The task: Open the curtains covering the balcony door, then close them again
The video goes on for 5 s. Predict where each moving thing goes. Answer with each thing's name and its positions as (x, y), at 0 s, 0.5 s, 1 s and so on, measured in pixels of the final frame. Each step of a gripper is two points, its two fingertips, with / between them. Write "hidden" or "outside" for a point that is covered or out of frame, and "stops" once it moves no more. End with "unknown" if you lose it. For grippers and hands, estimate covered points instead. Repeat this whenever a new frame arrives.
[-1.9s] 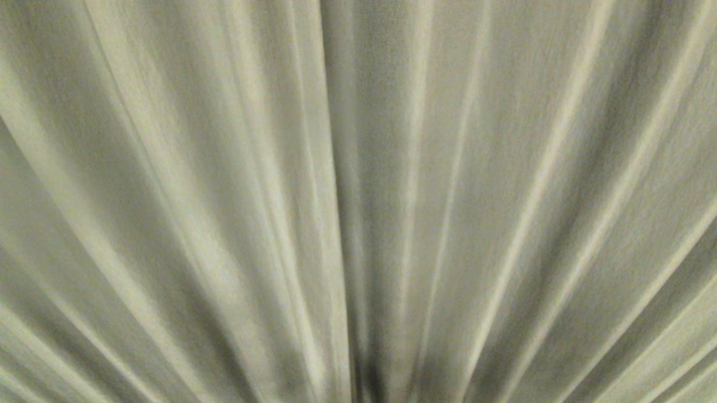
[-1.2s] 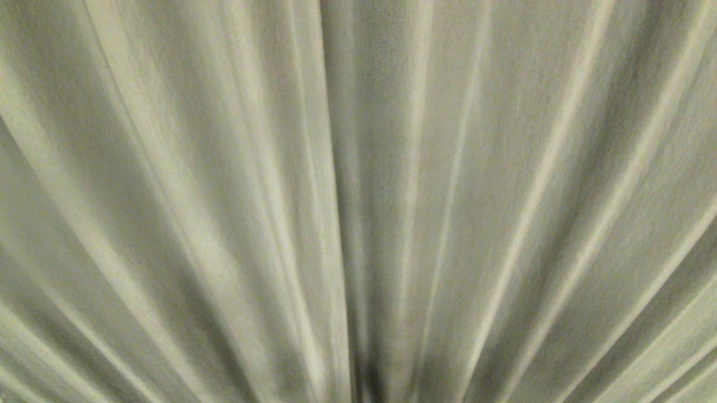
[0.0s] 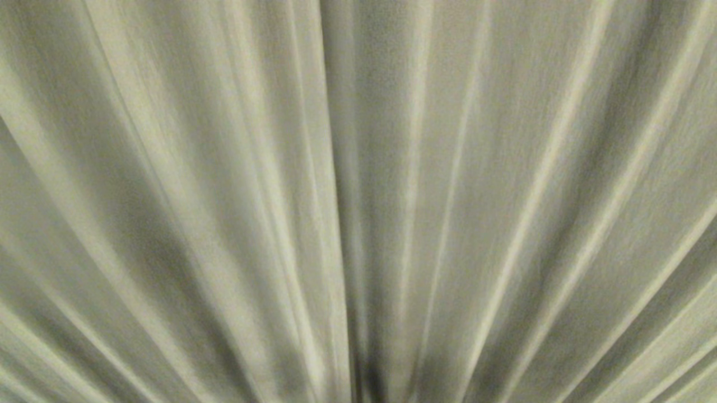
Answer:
beige blackout curtain: (168, 201) (168, 201) (168, 201) (168, 201) (168, 201) (168, 201) (168, 202) (168, 204) (164, 208) (152, 213) (131, 219)
beige blackout curtain: (527, 201) (527, 201) (527, 201) (527, 201) (527, 201) (527, 201) (527, 201) (527, 201) (522, 200) (510, 197) (502, 196)
robot's left gripper: outside outside (109, 134)/(138, 143) (152, 125)/(205, 138) (196, 110)/(260, 120) (232, 78)/(297, 82) (229, 52)/(293, 58) (230, 22)/(293, 25) (235, 23)/(287, 26) (225, 5)/(228, 5) outside

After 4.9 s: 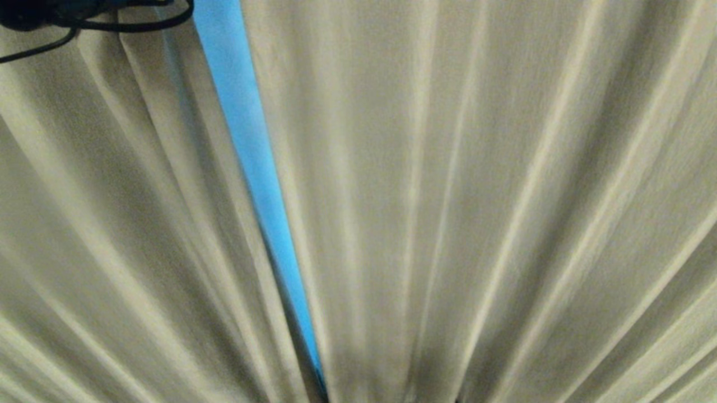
beige blackout curtain: (132, 218) (120, 226) (102, 252) (85, 278) (73, 295) (67, 304) (64, 308) (68, 295) (70, 300) (68, 307) (63, 314)
beige blackout curtain: (502, 196) (504, 196) (504, 196) (504, 196) (507, 197) (539, 202) (572, 210) (606, 223) (624, 231) (631, 238) (640, 256)

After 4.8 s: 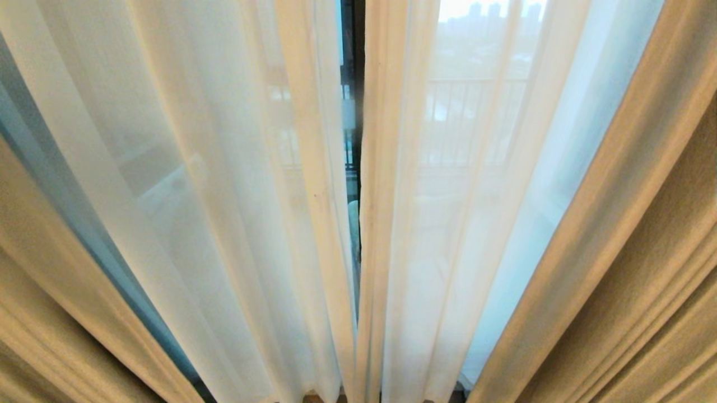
beige blackout curtain: (66, 308) (58, 323) (51, 339) (43, 354) (40, 360) (37, 365) (32, 371) (25, 381) stops
beige blackout curtain: (635, 243) (647, 275) (658, 308) (669, 338) (672, 342) (674, 349) (679, 362) (690, 376) stops
robot's left gripper: outside outside outside outside (27, 247)/(30, 247) (53, 380)/(55, 381) outside stops

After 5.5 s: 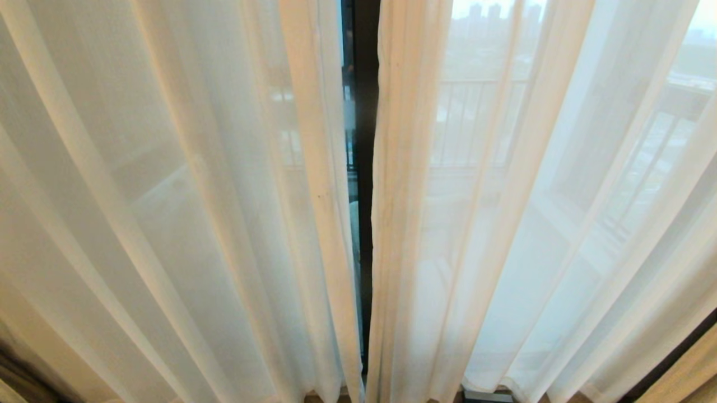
robot's left gripper: outside outside (3, 202)/(5, 203) (151, 112)/(179, 128) (228, 85)/(274, 108) (268, 61)/(322, 79) (270, 41)/(327, 55) (285, 48)/(341, 61) (279, 59)/(334, 72) (280, 59)/(317, 68) (287, 47)/(289, 47)

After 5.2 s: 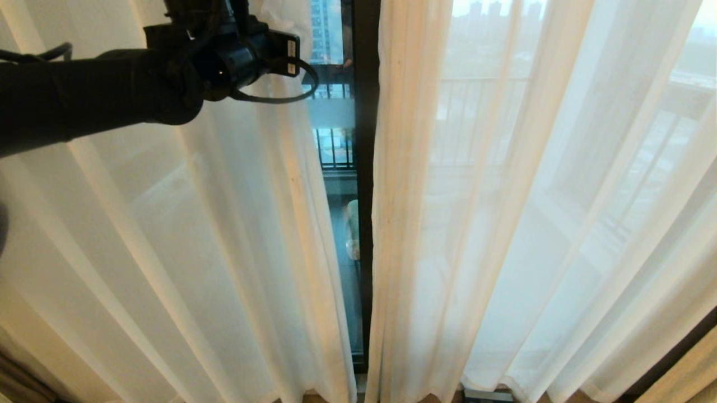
white sheer curtain: (170, 205) (161, 209) (151, 213) (141, 216) (133, 218) (131, 218) (132, 218) (135, 216) (139, 214) (144, 212) (153, 208)
robot's left gripper: (281, 35)/(283, 35) (247, 3)/(249, 3) outside outside outside outside outside stops

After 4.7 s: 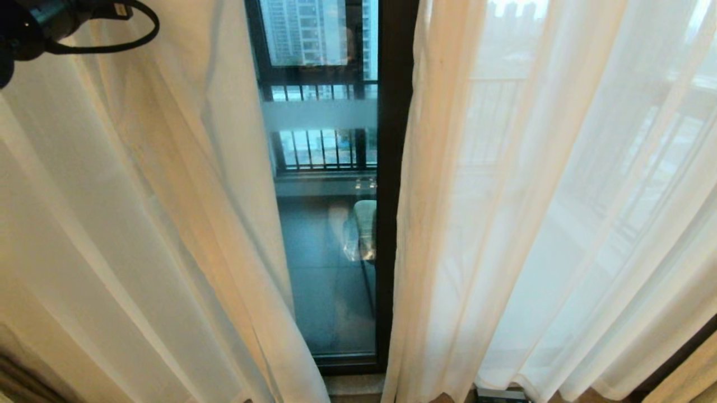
beige blackout curtain: (25, 383) (29, 379) (34, 375) (39, 370) (46, 364) (50, 358) (54, 352) stops
beige blackout curtain: (692, 378) (698, 381) (703, 384) (708, 388) (713, 395) hidden hidden hidden hidden hidden hidden
white sheer curtain: (146, 210) (159, 205) (172, 200) (184, 195) (192, 193) (199, 191) (205, 190) (195, 190) stops

